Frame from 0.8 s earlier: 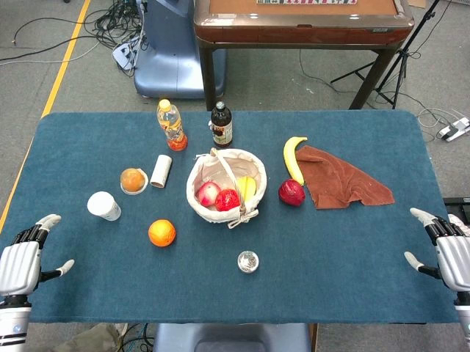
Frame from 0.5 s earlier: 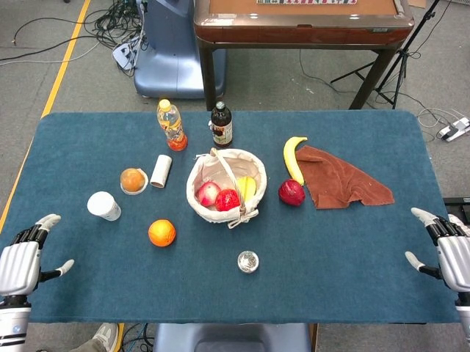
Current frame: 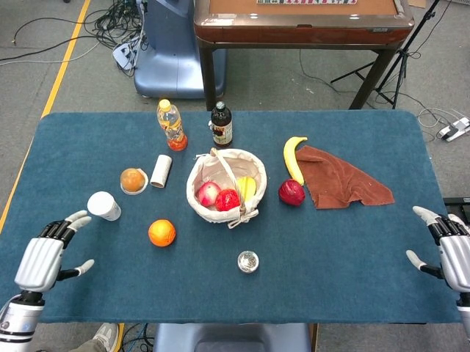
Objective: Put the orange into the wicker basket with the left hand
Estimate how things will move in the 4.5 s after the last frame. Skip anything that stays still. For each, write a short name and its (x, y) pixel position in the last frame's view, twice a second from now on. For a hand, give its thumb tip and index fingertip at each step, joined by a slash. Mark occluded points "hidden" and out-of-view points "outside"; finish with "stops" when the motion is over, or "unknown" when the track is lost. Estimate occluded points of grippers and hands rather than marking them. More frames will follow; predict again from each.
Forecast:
orange: (162, 232) (162, 232) (162, 232) (162, 232) (169, 224) (190, 211) (205, 201) (211, 175) (225, 175) (225, 175)
left robot hand: (93, 262)/(90, 219) (132, 267)/(147, 226) (152, 259)/(172, 221) (156, 248)/(171, 217) (164, 238)/(174, 208) (185, 225)/(194, 193) (201, 216)/(211, 181) (189, 210)/(197, 163) (125, 224)/(122, 177) (79, 254)/(68, 208)
right robot hand: (408, 252)/(414, 208) (408, 253)/(414, 209) (410, 254)/(416, 210) (410, 254)/(417, 210) (410, 254)/(416, 210) (408, 255)/(414, 211) (410, 256)/(416, 213) (408, 255)/(413, 212) (405, 254)/(410, 211) (397, 252)/(398, 215)

